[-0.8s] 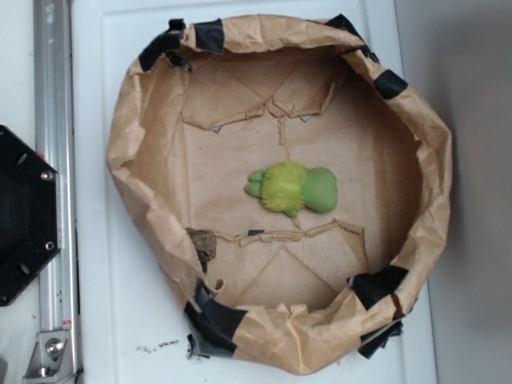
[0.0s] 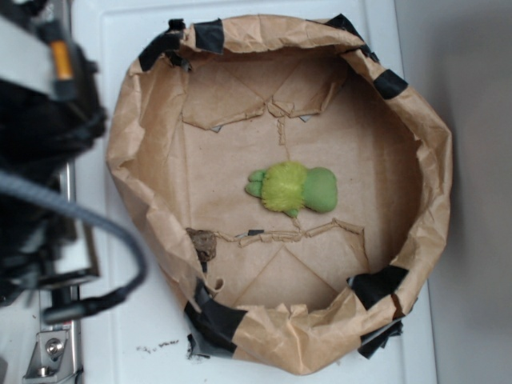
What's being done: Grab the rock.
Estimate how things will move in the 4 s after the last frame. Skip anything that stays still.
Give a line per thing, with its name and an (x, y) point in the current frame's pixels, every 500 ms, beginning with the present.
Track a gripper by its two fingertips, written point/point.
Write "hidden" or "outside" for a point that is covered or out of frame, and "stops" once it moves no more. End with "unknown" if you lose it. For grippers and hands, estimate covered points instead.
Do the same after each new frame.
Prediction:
robot's right gripper: (59, 114)/(78, 229) (162, 154)/(197, 244) (185, 189)/(223, 270) (172, 166)/(220, 246) (199, 145)/(255, 208) (179, 212)/(218, 275) (189, 222)/(220, 283) (188, 237)/(209, 281) (218, 224)/(240, 274)

